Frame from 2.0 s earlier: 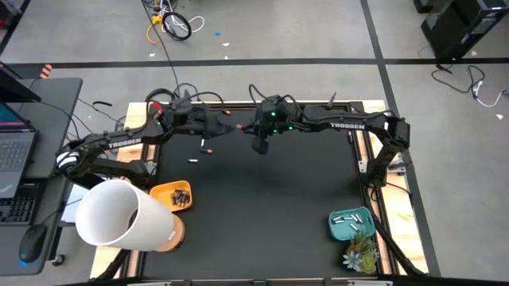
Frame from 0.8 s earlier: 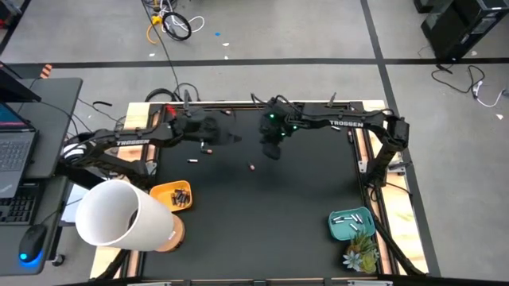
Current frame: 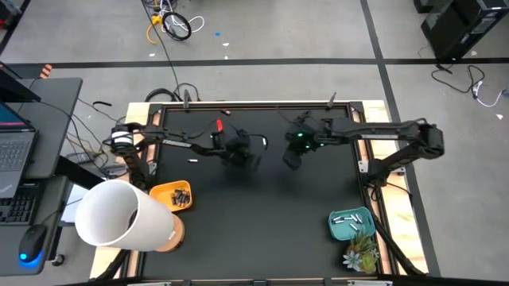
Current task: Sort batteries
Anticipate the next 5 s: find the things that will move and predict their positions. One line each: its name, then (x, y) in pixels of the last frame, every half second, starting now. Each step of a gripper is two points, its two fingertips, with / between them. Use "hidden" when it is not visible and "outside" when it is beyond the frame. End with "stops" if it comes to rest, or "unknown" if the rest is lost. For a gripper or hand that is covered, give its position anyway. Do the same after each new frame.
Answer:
robot's left gripper: (250, 167)/(257, 169) (251, 162)/(259, 162) (255, 162)/(264, 161) (262, 156)/(271, 156) (255, 159)/(262, 156) (251, 165)/(259, 162) (248, 166)/(255, 163) (248, 167)/(250, 166) (248, 162)/(250, 162) (235, 190)/(238, 191) (216, 194)/(218, 193)
robot's right gripper: (286, 149)/(286, 149) (297, 155)/(297, 155) (298, 155)/(298, 155) (303, 150)/(303, 150) (317, 157)/(317, 157) (326, 157)/(326, 156) (324, 161)/(324, 161) (325, 159)/(325, 159) (324, 157)/(324, 157) stops

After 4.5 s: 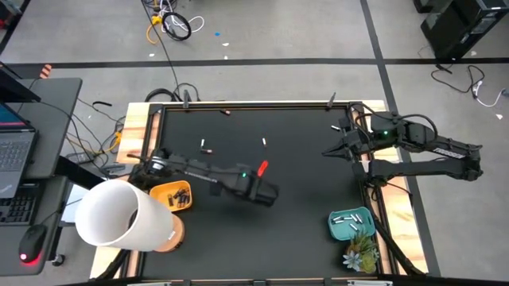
robot's left gripper: (235, 190)/(238, 191) (216, 194)/(218, 193) (207, 183)/(209, 183) (189, 189)/(192, 189) (179, 195)/(181, 194) (183, 200)/(188, 199) (183, 190)/(191, 189) (201, 166)/(208, 167) (225, 145)/(231, 146) (229, 122)/(233, 123) (209, 127)/(214, 129)
robot's right gripper: (323, 156)/(323, 156) (322, 156)/(322, 156) (317, 156)/(317, 156) (305, 155)/(305, 155) (301, 153)/(301, 153) (300, 152)/(300, 152) (297, 147)/(297, 147) (284, 135)/(284, 135) (280, 130)/(280, 130) (268, 116)/(268, 116) (263, 101)/(263, 100)

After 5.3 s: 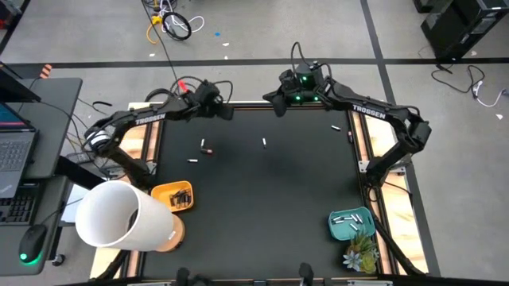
robot's left gripper: (220, 109)/(225, 110) (224, 106)/(232, 109) (223, 105)/(232, 106) (221, 111)/(230, 109) (220, 111)/(229, 108) (220, 117)/(228, 115) (225, 120)/(227, 120) (227, 112)/(229, 113) (221, 130)/(223, 131) (195, 162)/(197, 163) (174, 192)/(176, 193)
robot's right gripper: (263, 98)/(263, 98) (265, 97)/(265, 97) (266, 97)/(266, 97) (265, 102)/(265, 102) (266, 105)/(266, 105) (272, 95)/(272, 95) (272, 95)/(272, 95) (272, 95)/(272, 95) (276, 93)/(276, 93) (272, 97)/(272, 97) (270, 91)/(270, 91)

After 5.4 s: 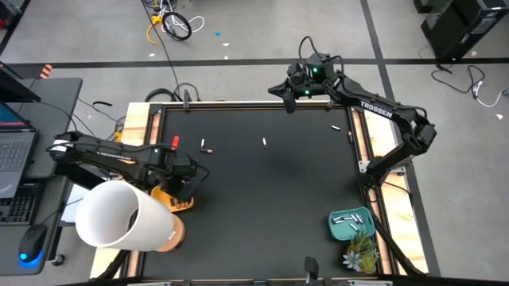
robot's left gripper: (177, 198)/(180, 199) (180, 195)/(185, 197) (189, 179)/(196, 181) (195, 147)/(203, 147) (198, 138)/(206, 139) (202, 143)/(209, 143) (200, 137)/(207, 140) (197, 143)/(201, 148) (195, 147)/(199, 153) (198, 149)/(198, 150) (204, 137)/(204, 137)
robot's right gripper: (268, 92)/(268, 91) (268, 91)/(268, 91) (268, 92)/(268, 92) (267, 105)/(267, 105) (261, 105)/(261, 105) (262, 103)/(262, 103) (264, 96)/(264, 96) (263, 97)/(263, 97) (262, 99)/(262, 99) stops

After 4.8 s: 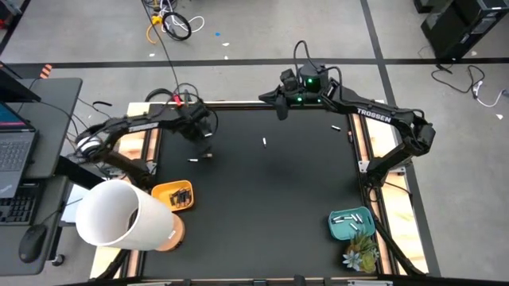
silver and black battery: (206, 136) hidden (203, 121) (186, 121) (188, 123) (196, 130) (191, 127) (188, 126) (188, 129) stops
robot's left gripper: (201, 140)/(201, 140) (199, 121)/(199, 122) (204, 111)/(211, 115) (199, 117)/(208, 118) (196, 117)/(205, 118) (190, 125)/(198, 129) (186, 123)/(195, 126) (187, 121)/(196, 124) (189, 126)/(196, 128) (192, 130)/(194, 131) (193, 129)/(194, 130)

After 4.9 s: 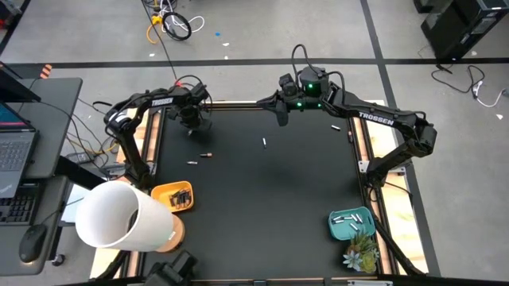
silver and black battery: (190, 132) hidden hidden (256, 97) (262, 100) (264, 101) (270, 101) (275, 101) hidden hidden hidden
robot's left gripper: (192, 130)/(193, 131) (202, 121)/(203, 121) (238, 92)/(239, 92) (255, 90)/(255, 90) (262, 95)/(263, 96) (262, 100)/(263, 101) (254, 102)/(259, 107) (236, 115)/(241, 121) (240, 111)/(244, 117) stops
robot's right gripper: (257, 105)/(257, 104) (259, 102)/(259, 101) (260, 106)/(261, 104) (255, 108)/(256, 104) (254, 108)/(256, 105) (256, 111)/(256, 110) (263, 107)/(263, 107) (275, 129)/(276, 128) (319, 185)/(319, 184) (339, 214)/(339, 213) (345, 231)/(346, 230)

